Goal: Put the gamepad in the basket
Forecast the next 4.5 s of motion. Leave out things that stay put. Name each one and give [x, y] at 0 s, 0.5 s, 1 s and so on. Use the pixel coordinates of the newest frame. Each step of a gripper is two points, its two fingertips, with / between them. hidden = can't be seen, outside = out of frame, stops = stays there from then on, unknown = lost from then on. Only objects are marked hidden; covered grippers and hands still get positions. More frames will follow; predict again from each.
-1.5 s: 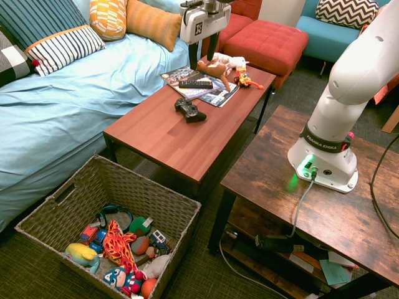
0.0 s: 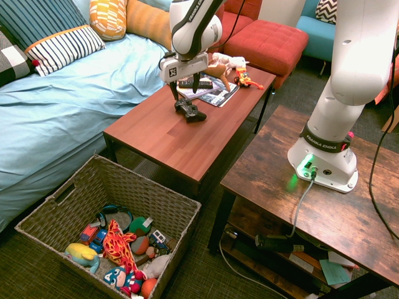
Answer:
black gamepad: [190, 110] [190, 110] [190, 110] [188, 109] [185, 107] [167, 111] [141, 129] [125, 165] [121, 204] [123, 220]
robot gripper: [177, 100]/[195, 93] [178, 111]/[196, 105] [179, 115]/[197, 110] [178, 114]/[194, 110] [177, 113]/[191, 108] [158, 118]/[172, 112] [131, 137]/[144, 129] [115, 172]/[127, 162] [111, 210]/[123, 200] [113, 226]/[127, 215]

